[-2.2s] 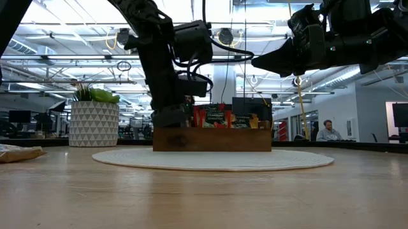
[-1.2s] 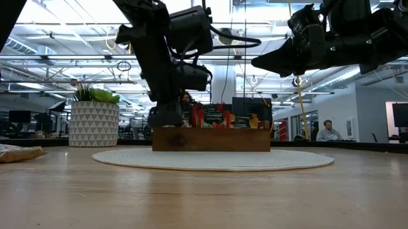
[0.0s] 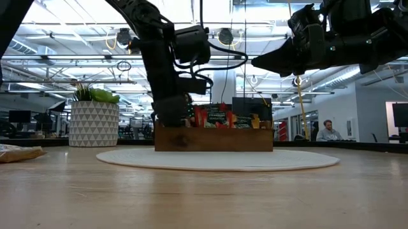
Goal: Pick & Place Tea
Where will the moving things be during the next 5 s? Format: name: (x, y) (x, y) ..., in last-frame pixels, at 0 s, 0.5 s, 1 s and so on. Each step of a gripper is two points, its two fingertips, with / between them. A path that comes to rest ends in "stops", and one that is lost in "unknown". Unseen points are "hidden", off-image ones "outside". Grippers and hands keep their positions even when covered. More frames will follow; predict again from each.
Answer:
robot's left gripper: (181, 141)/(181, 142) (180, 135)/(180, 135) (180, 131)/(180, 132) (178, 143)/(178, 143) (178, 148)/(178, 148) (179, 137)/(179, 137) (179, 131)/(179, 132) (179, 126)/(179, 126) (173, 83)/(173, 84) (90, 78)/(93, 79) outside

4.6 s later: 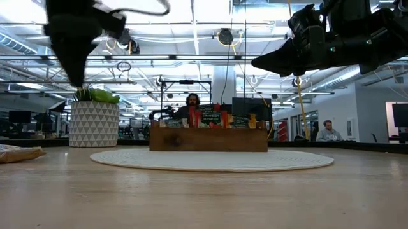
beige tea packet: (9, 149) (9, 149) (19, 145) (52, 132) (140, 86) (179, 94) (186, 111) (179, 110) (171, 118) (168, 122) (169, 122)
robot's left gripper: (74, 86)/(78, 90) outside outside (13, 152)/(13, 152) (143, 95)/(144, 95) (181, 108)/(182, 108) (178, 126)/(181, 125) (179, 116)/(189, 114) (176, 108)/(185, 106) (174, 86)/(177, 83) (174, 116)/(174, 116)

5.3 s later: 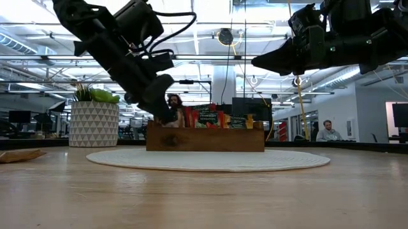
wooden tea box: (205, 138) (205, 138) (205, 138) (205, 138) (205, 138) (205, 138) (205, 138) (201, 138) (193, 138) (185, 137) (183, 137)
robot's left gripper: (175, 119)/(175, 119) (173, 125)/(173, 125) (170, 106)/(170, 106) (181, 120)/(181, 120) (174, 131)/(174, 131) (171, 134)/(171, 134) (172, 140)/(172, 140) (169, 145)/(169, 145) (170, 139)/(170, 139) (165, 147)/(165, 147) (184, 122)/(184, 123)

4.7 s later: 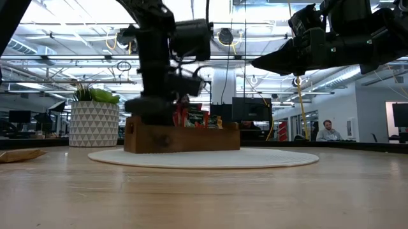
wooden tea box: (182, 137) (185, 137) (188, 137) (190, 137) (189, 138) (188, 138) (186, 138) (186, 138) (186, 138) (188, 138) (191, 138)
robot's left gripper: (169, 140)/(168, 140) (194, 106)/(194, 106) (189, 68)/(189, 68) (177, 63)/(178, 63) (175, 73)/(175, 73) stops
robot's right gripper: (249, 64)/(249, 64) (249, 64)/(249, 64) (255, 97)/(255, 97) (218, 124)/(218, 124) (210, 120)/(210, 120) (221, 123)/(221, 123) (222, 131)/(222, 131) (246, 128)/(246, 128) (235, 127)/(235, 127) (211, 128)/(211, 128) (232, 126)/(232, 126)

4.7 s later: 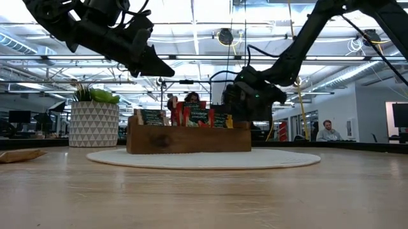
wooden tea box: (189, 138) (192, 138) (196, 138) (200, 139) stops
beige tea packet: (152, 123) (155, 124) (158, 124) stops
beige tea packet: (18, 155) (18, 155) (18, 155) (18, 155) (18, 155) (18, 155) (18, 155) (21, 154) (36, 147) (94, 92) (152, 103)
robot's left gripper: (176, 73)/(176, 73) (176, 74)/(176, 73) (161, 89)/(161, 89) (112, 84)/(112, 74) (36, 127)/(46, 133) outside/(14, 158) outside/(8, 171) outside outside (68, 105)/(68, 105) (134, 116)/(134, 116)
robot's right gripper: (216, 128)/(216, 128) (247, 124)/(247, 124) (242, 101)/(242, 101) (252, 77)/(252, 77) (264, 43)/(264, 43) (269, 31)/(269, 31) stops

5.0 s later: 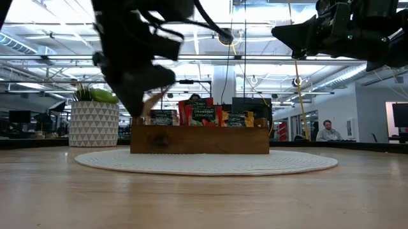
beige tea packet: (152, 103) (157, 110) (162, 117) (163, 119) (163, 119) (163, 119) (163, 120) (163, 120) (161, 120) (159, 120) (157, 121)
robot's left gripper: (134, 116)/(134, 116) (147, 124)/(147, 124) (148, 118)/(148, 119) (145, 117)/(151, 123) (139, 93)/(145, 102) (175, 91)/(178, 96) (177, 114)/(177, 114) (167, 120)/(167, 120) (161, 130)/(161, 130) (164, 133)/(164, 134) (153, 117)/(153, 117)
robot's right gripper: (269, 31)/(269, 31) (269, 32)/(269, 32) (269, 33)/(269, 33) (269, 33)/(269, 33) (269, 33)/(269, 33) (268, 37)/(268, 37) (275, 39)/(275, 39) stops

